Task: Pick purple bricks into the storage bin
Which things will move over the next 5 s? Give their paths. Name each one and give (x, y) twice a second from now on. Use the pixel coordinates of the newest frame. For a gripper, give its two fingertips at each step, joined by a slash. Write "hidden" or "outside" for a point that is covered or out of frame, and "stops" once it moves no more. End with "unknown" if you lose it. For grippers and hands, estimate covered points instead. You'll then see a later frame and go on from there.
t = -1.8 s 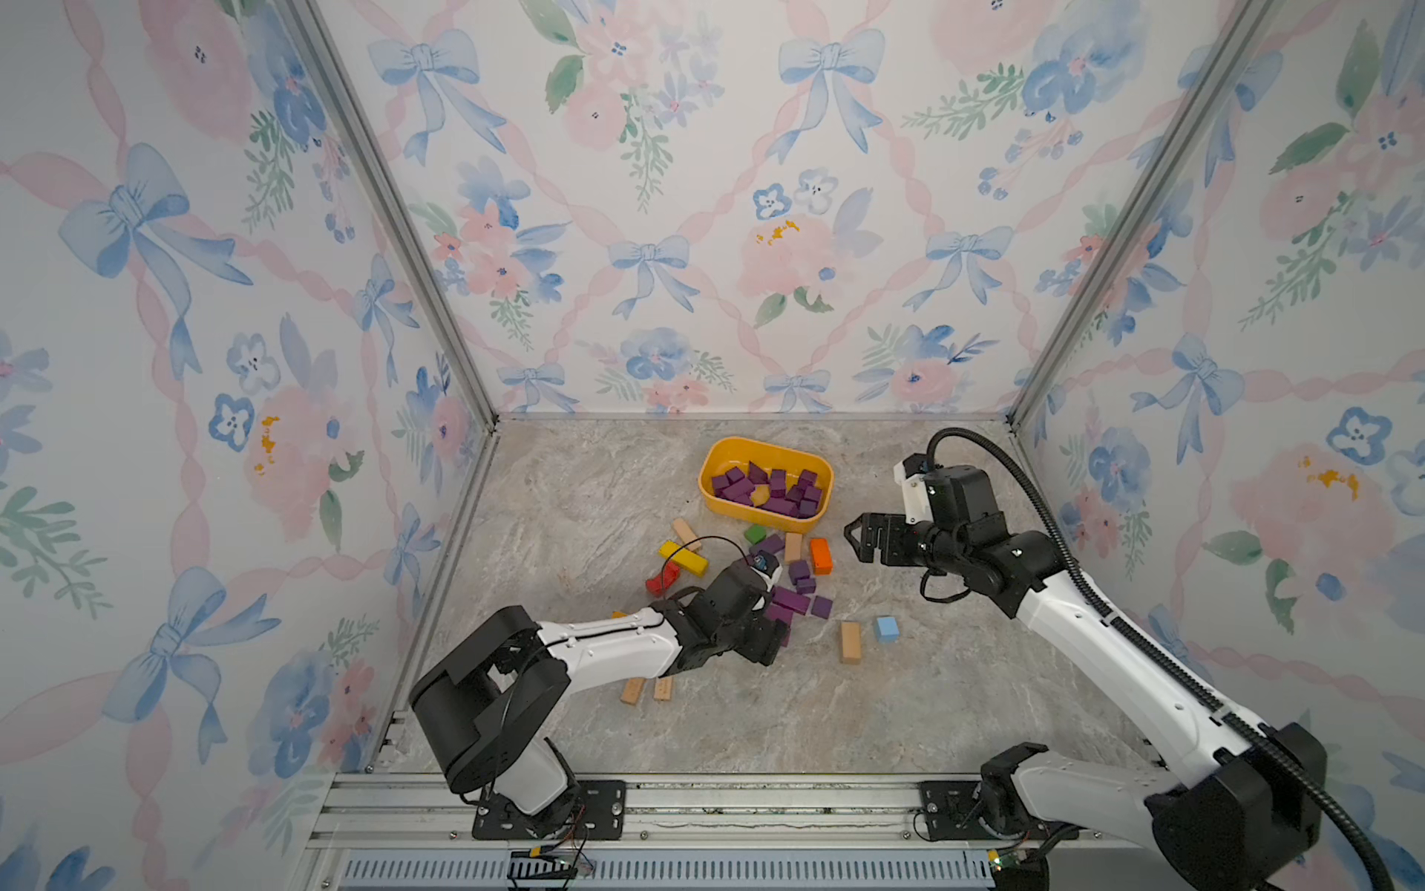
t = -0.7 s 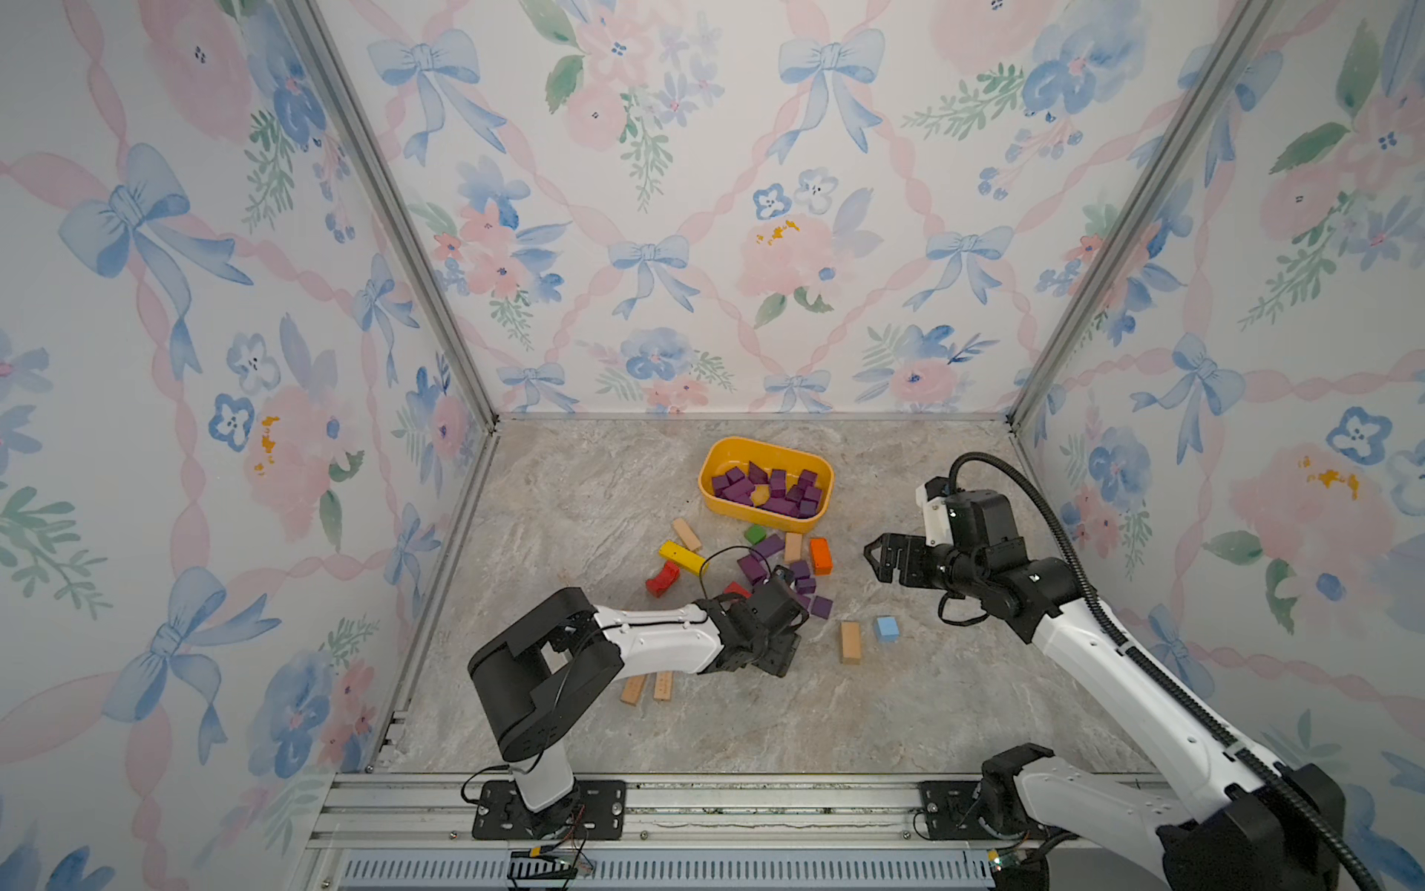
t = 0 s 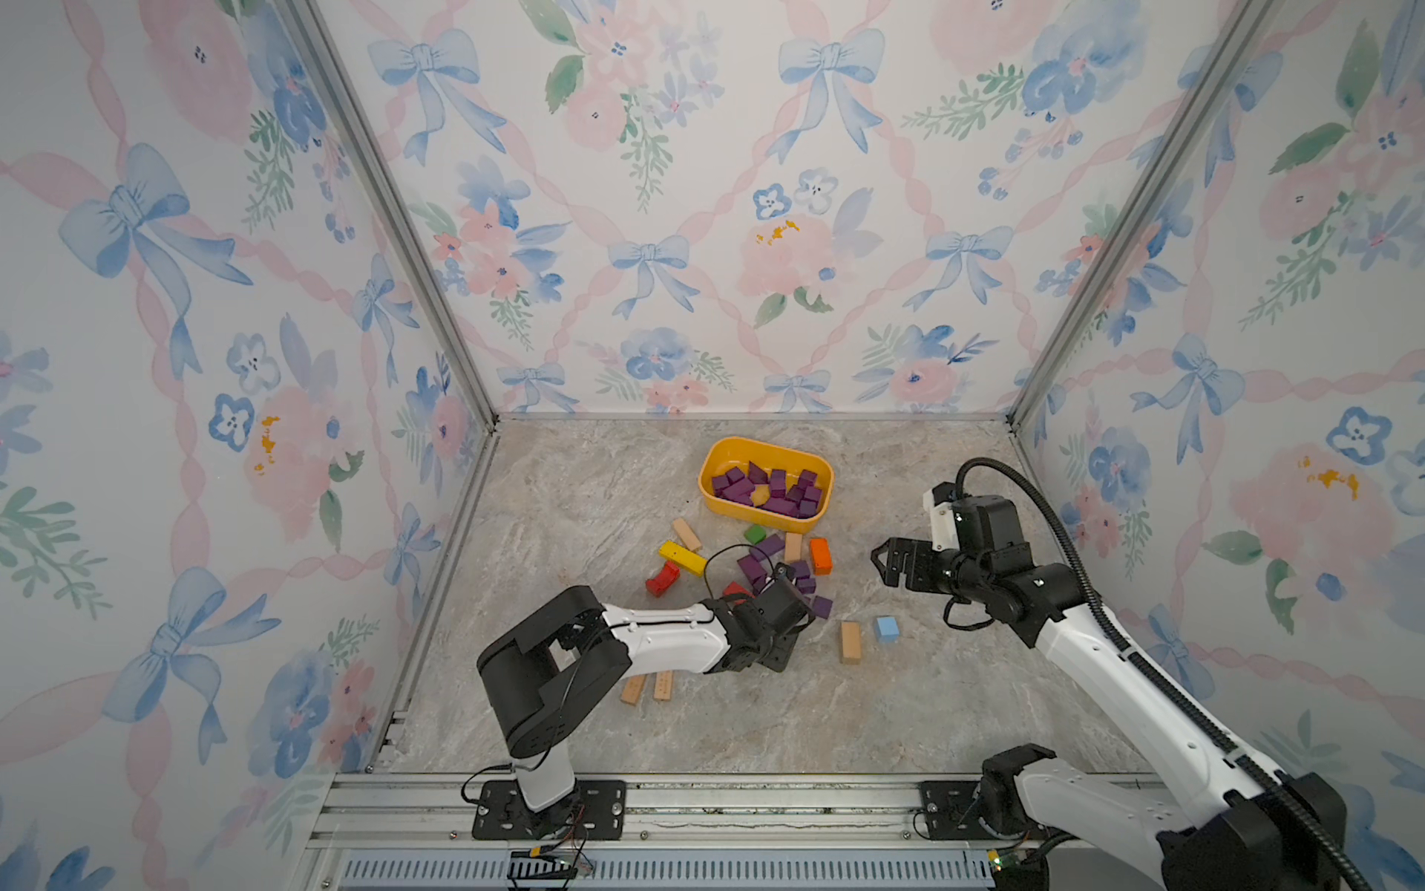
robot's left gripper: (755, 627)/(786, 641) (756, 552)/(789, 563) (747, 474)/(777, 480) (733, 454)/(783, 466) (714, 465)/(771, 481) (676, 524)/(733, 545) (673, 533)/(730, 554) (672, 536)/(729, 556) (673, 538)/(730, 558) stops
robot's right gripper: (876, 555)/(928, 561) (878, 564)/(930, 573) (877, 569)/(928, 579) (866, 573)/(916, 584) (827, 589)/(865, 586) (820, 599)/(851, 593) (814, 609)/(841, 603) (814, 607)/(837, 599) (816, 610)/(835, 603) (808, 527)/(827, 525) (799, 487)/(827, 488)

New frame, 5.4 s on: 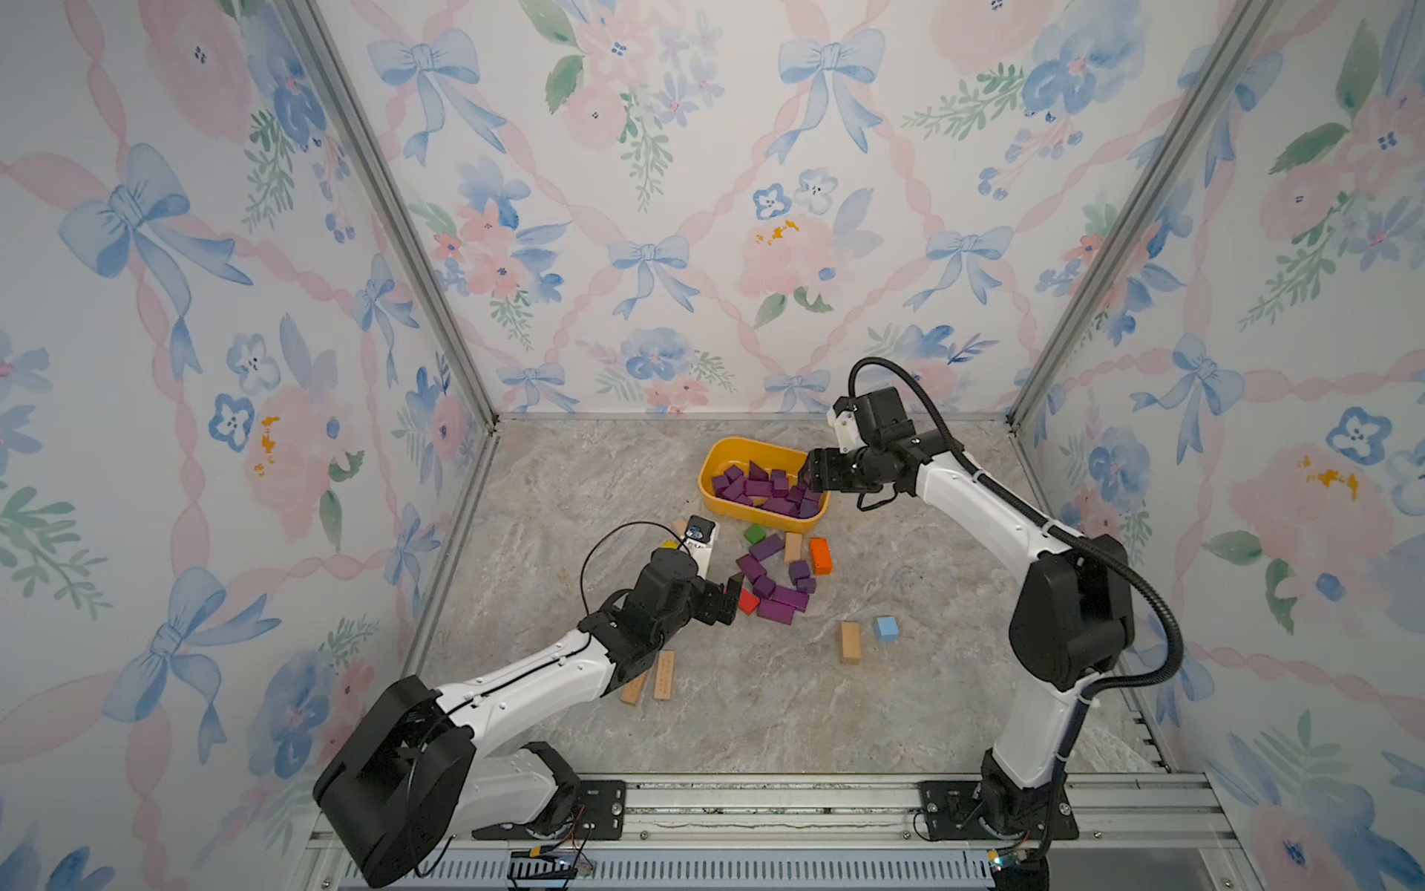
robot's left gripper: (690, 554)/(742, 576) (699, 556)/(751, 576) (708, 564)/(760, 582) (721, 572)/(772, 590) (745, 576)/(783, 592) (748, 580)/(775, 592) (754, 580)/(777, 590) (756, 581)/(775, 590) (759, 581)/(775, 588) (762, 578)/(776, 585) (772, 555)/(787, 562)
robot's right gripper: (801, 476)/(838, 476) (840, 496)/(884, 494) (898, 541)/(962, 536) (928, 574)/(992, 575) (919, 590)/(980, 592) (916, 593)/(974, 596) stops

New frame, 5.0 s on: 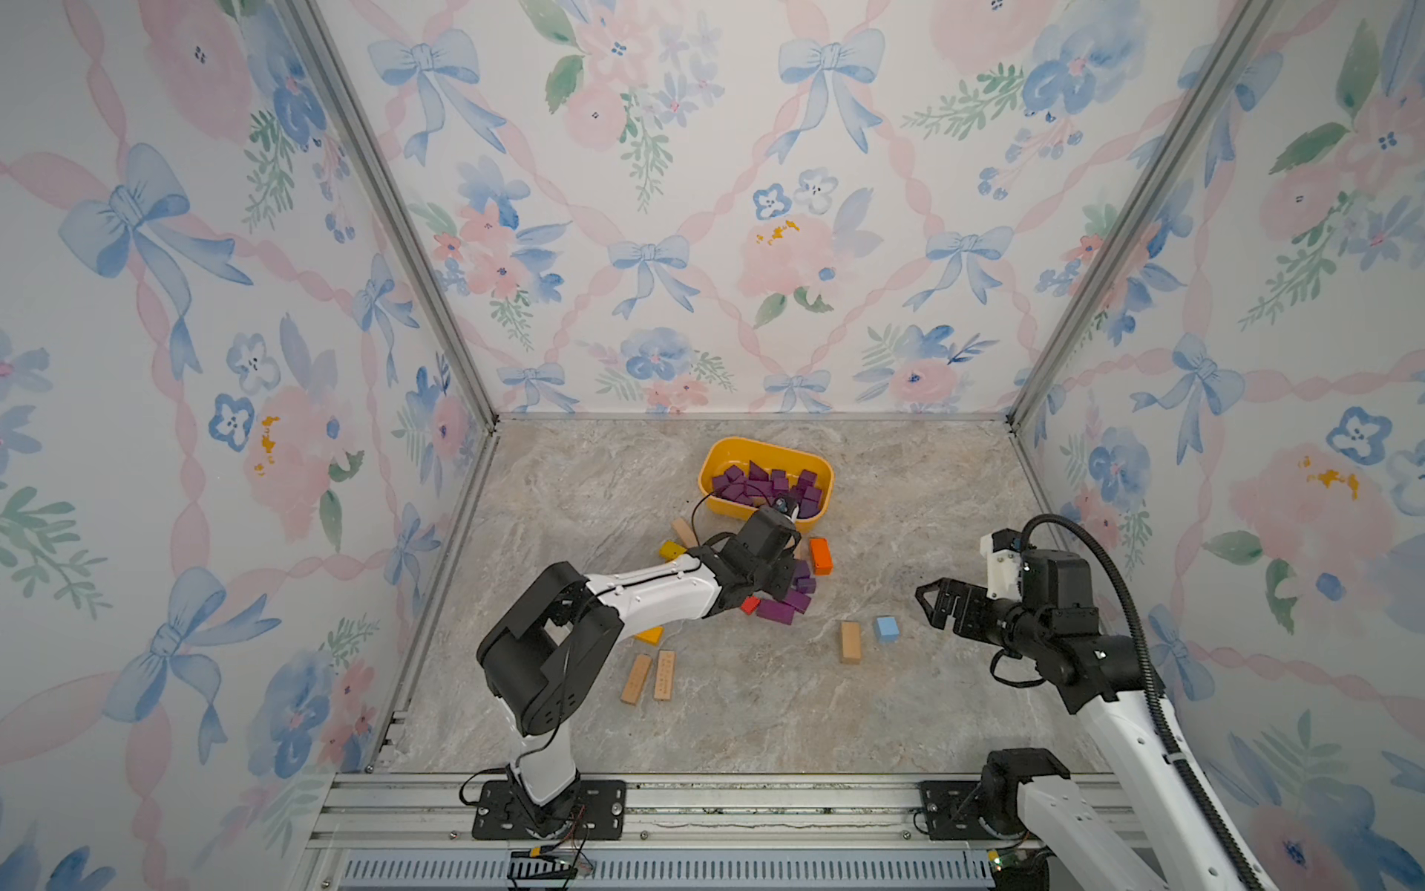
robot's left gripper: (772, 555)/(787, 562) (773, 483)/(789, 488) (760, 446)/(787, 452) (746, 439)/(796, 452) (732, 424)/(782, 438) (723, 438)/(774, 450) (678, 477)/(737, 484) (653, 568)/(710, 579) (640, 587)/(697, 596) stops
robot's right gripper: (920, 592)/(971, 606) (916, 588)/(965, 604) (911, 591)/(958, 608) (912, 592)/(959, 610) (910, 592)/(958, 609) (869, 589)/(919, 590) (814, 597)/(863, 588) (793, 606)/(831, 600) (778, 613)/(813, 605) (751, 616)/(789, 611) (754, 610)/(790, 608)

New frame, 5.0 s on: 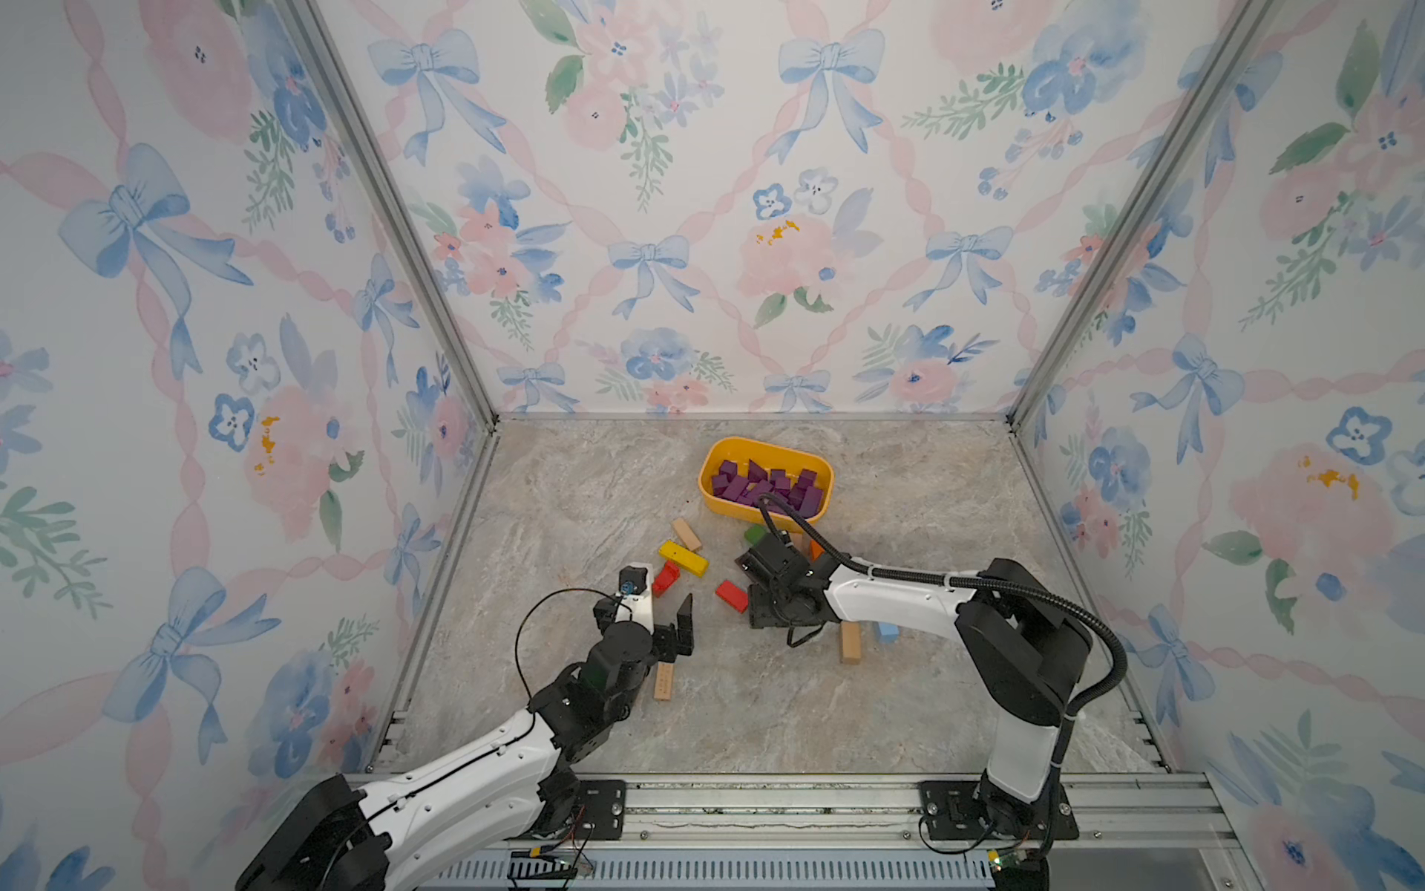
robot's left gripper: (633, 589)/(690, 597) (632, 590)/(690, 598) (632, 590)/(689, 597) (632, 589)/(689, 597) (632, 589)/(689, 597) (630, 591)/(688, 598) (631, 594)/(689, 600) (634, 599)/(691, 607) (660, 591)/(715, 602) (722, 572)/(777, 572) (742, 585)/(788, 578)
robot's right gripper: (754, 611)/(790, 609) (750, 604)/(788, 602) (749, 602)/(787, 601) (750, 593)/(784, 593) (751, 594)/(784, 593) (744, 562)/(778, 563) (763, 477)/(794, 483) (779, 479)/(831, 483) (826, 524)/(882, 521) (867, 573)/(921, 572) (879, 596)/(932, 595)

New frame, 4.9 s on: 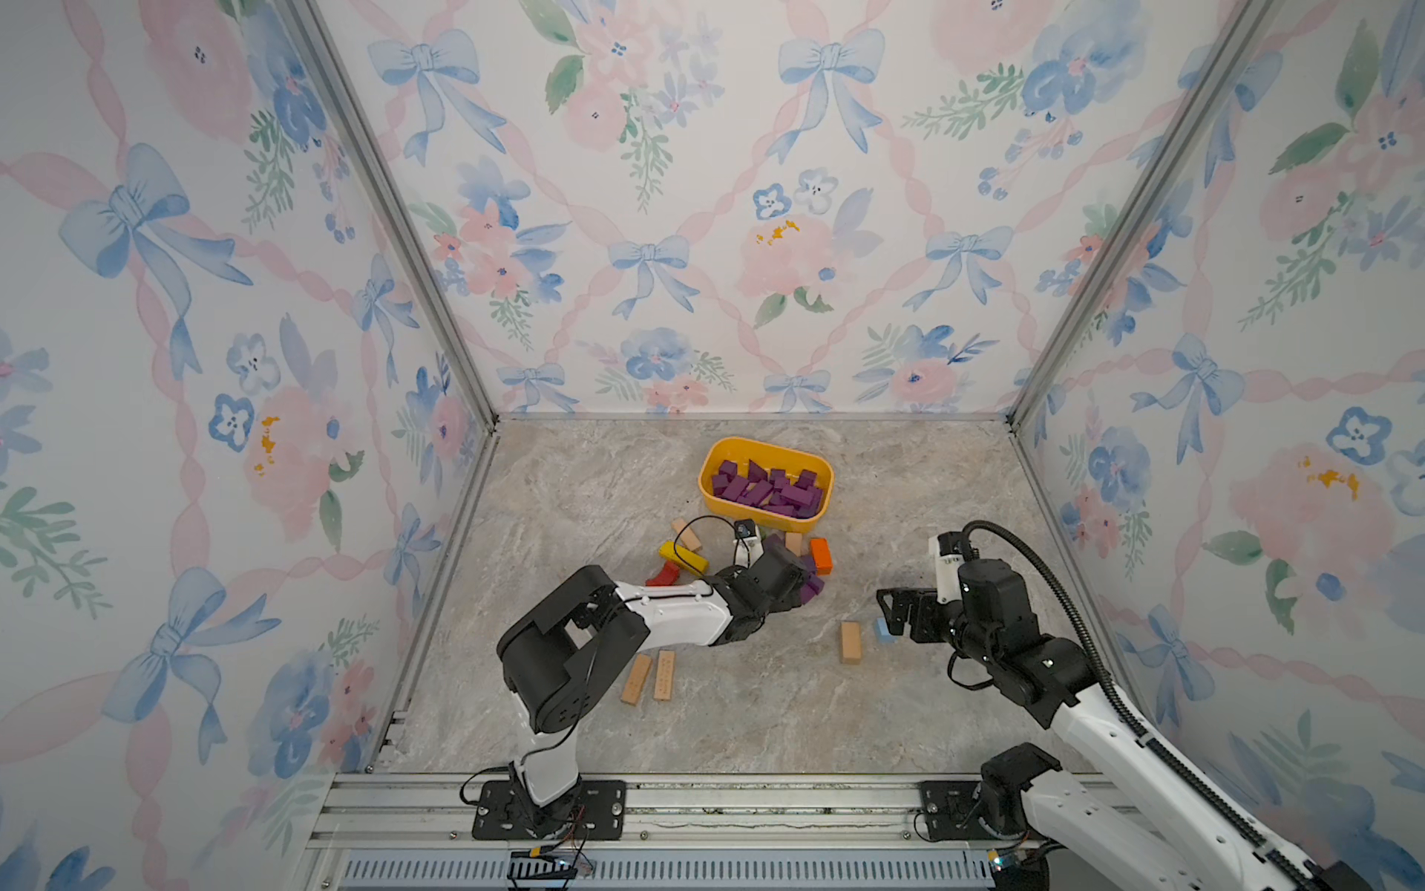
robot's left gripper: (741, 583)/(789, 577) (742, 585)/(780, 575) (747, 576)/(771, 570) (744, 574)/(761, 571) (746, 535)/(765, 532) (754, 480)/(774, 477) (730, 499)/(781, 499) (688, 565)/(747, 574) (674, 597)/(729, 615) (681, 598)/(735, 621) (685, 601)/(737, 626)
robot's right gripper: (880, 594)/(934, 594) (875, 603)/(925, 601) (874, 606)/(924, 605) (874, 609)/(925, 608) (874, 610)/(925, 611) (876, 611)/(927, 613) (864, 619)/(914, 619) (820, 603)/(853, 597) (789, 587)/(813, 583) stops

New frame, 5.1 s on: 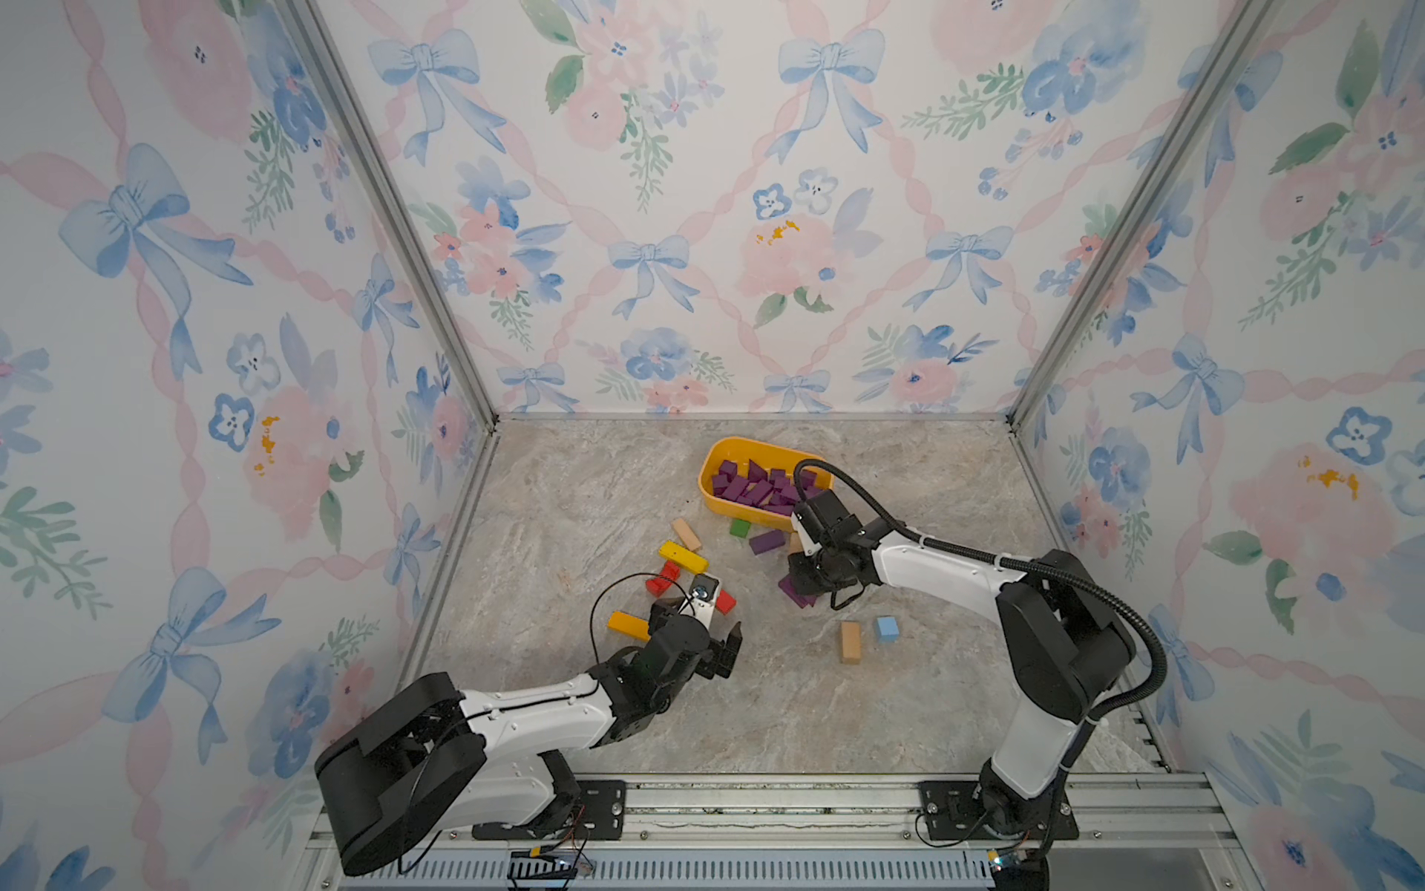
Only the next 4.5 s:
robot's right gripper: (795, 580)/(805, 578) (795, 500)/(805, 500) (793, 490)/(818, 492) (814, 511)/(846, 506) (831, 574)/(858, 569) (821, 595)/(841, 590) (814, 591)/(832, 587) (815, 580)/(831, 577) stops

